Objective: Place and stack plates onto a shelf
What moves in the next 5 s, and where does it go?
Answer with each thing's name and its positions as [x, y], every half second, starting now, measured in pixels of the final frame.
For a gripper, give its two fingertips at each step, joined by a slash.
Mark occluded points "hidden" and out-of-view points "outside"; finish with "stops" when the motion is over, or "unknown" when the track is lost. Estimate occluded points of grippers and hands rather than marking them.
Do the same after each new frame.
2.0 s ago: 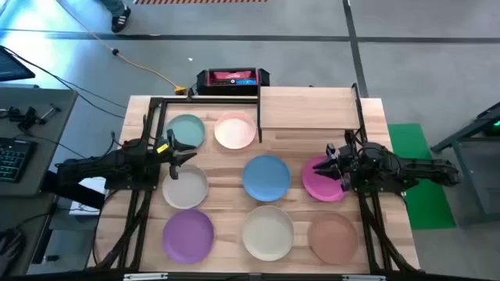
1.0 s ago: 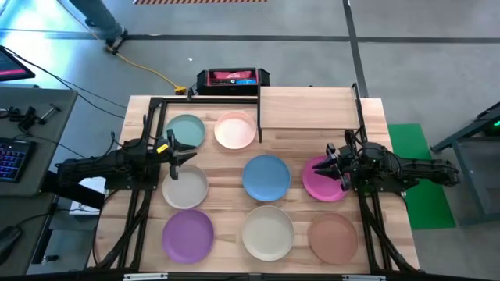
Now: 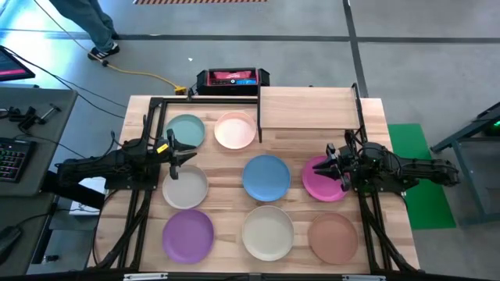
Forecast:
robot's left gripper: [196, 149]/[197, 154] [196, 145]/[196, 150] [195, 144]/[196, 148] [192, 136]/[193, 138] [179, 122]/[177, 124] [170, 108]/[170, 111] [173, 91]/[174, 93] [181, 100]/[183, 104] [191, 117]/[192, 122] [193, 132]/[194, 136] [193, 136]/[194, 141]
robot's right gripper: [314, 172]/[313, 169] [314, 172]/[313, 169] [314, 171]/[313, 167] [316, 168]/[315, 166] [323, 159]/[321, 156] [347, 146]/[345, 143] [338, 139]/[337, 136] [327, 153]/[328, 151] [316, 174]/[318, 172] [310, 184]/[313, 179] [305, 189]/[310, 182]

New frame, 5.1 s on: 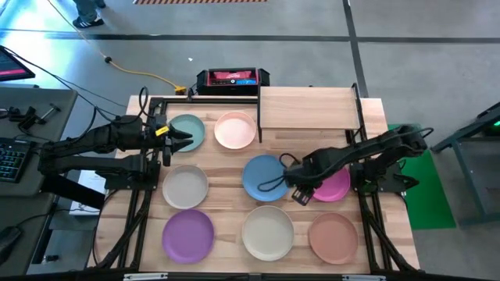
magenta plate: [326, 178] [326, 178] [326, 178] [326, 178] [327, 178] [328, 177] [326, 178] [324, 179] [319, 160] [314, 136] [316, 111]
robot's right gripper: [306, 190]/[310, 184] [307, 197]/[311, 191] [308, 198]/[313, 192] [307, 195]/[312, 190] [308, 195]/[312, 190] [312, 193]/[312, 193] [308, 191]/[308, 191] [311, 191]/[311, 191] [307, 181]/[307, 181] [304, 153]/[304, 153] [308, 126]/[308, 126]

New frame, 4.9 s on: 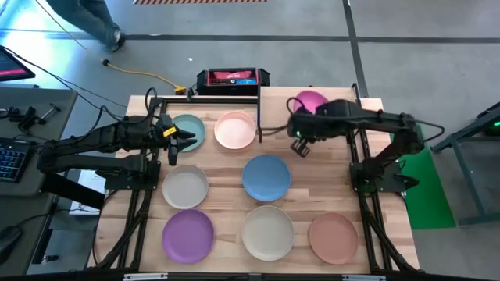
magenta plate: [314, 112] [323, 106] [329, 108] [333, 108] stops
robot's left gripper: [196, 136]/[197, 140] [195, 132]/[197, 136] [195, 131]/[196, 135] [194, 130]/[196, 135] [194, 130]/[196, 135] [194, 130]/[196, 134] [195, 130]/[196, 134] [195, 130]/[196, 134] [196, 123]/[198, 127] [206, 128]/[206, 133] [222, 129]/[222, 136]
robot's right gripper: [306, 130]/[306, 130] [317, 122]/[317, 122] [319, 124]/[319, 124] [322, 121]/[322, 121] [322, 122]/[322, 122] [321, 122]/[322, 122] [322, 122]/[325, 119] [320, 117]/[323, 114] [310, 105]/[312, 102] [299, 120]/[301, 117] [294, 136]/[297, 132]

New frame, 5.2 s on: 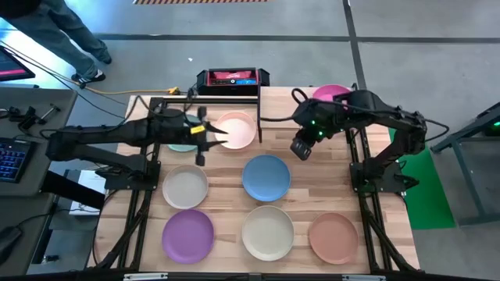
blue plate: [266, 178] [266, 178] [266, 178] [266, 178] [266, 178] [267, 177] [263, 169] [258, 167] [253, 166] [245, 159] [241, 152]
robot's left gripper: [228, 135]/[228, 141] [244, 155]/[242, 161] [246, 176]/[243, 180] [246, 184]/[243, 188] [246, 185]/[243, 189] [248, 180]/[245, 184] [246, 182]/[245, 183] [245, 185]/[245, 185] [239, 186]/[239, 186] [232, 181]/[232, 181] [226, 173]/[226, 173]

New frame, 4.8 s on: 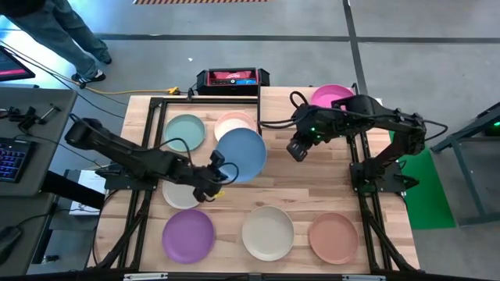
blue plate: [241, 155] [242, 149] [240, 147] [239, 146] [239, 146] [240, 147] [243, 149] [249, 144] [268, 127] [293, 108] [311, 104]
robot's left gripper: [227, 178]/[227, 178] [228, 169]/[228, 169] [225, 168]/[225, 168] [225, 168]/[225, 168] [226, 168]/[226, 168] [226, 168]/[226, 169] [227, 164]/[225, 169] [227, 162]/[225, 167] [225, 156]/[224, 161] [224, 142]/[223, 147] [220, 126]/[220, 131]
robot's right gripper: [292, 140]/[295, 136] [272, 131]/[277, 127] [264, 130]/[269, 126] [259, 137]/[264, 133] [262, 136]/[262, 136] [263, 136]/[263, 136] [265, 135]/[265, 135] [271, 129]/[271, 129] [290, 113]/[290, 113] [319, 96]/[319, 96] [335, 102]/[335, 102]

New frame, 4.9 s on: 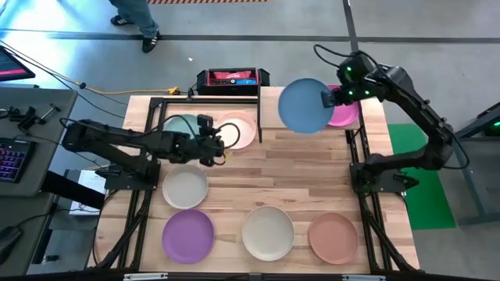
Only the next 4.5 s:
blue plate: [306, 105] [329, 100] [332, 99] [336, 100] [337, 100] [334, 100] [331, 101] stops
robot's left gripper: [221, 130]/[221, 135] [213, 113]/[215, 119] [209, 107]/[211, 112] [208, 106]/[209, 111] [208, 106]/[210, 111] [208, 106]/[210, 111] [208, 106]/[210, 111] [208, 106]/[210, 111] [208, 106]/[210, 111] [200, 123]/[201, 128]
robot's right gripper: [331, 100]/[331, 100] [353, 102]/[353, 102] [353, 105]/[353, 105] [358, 107]/[358, 107] [359, 107]/[359, 107] [356, 107]/[356, 107] [354, 107]/[354, 107] [353, 107]/[355, 108] [352, 106]/[356, 109] [341, 110]/[345, 112]

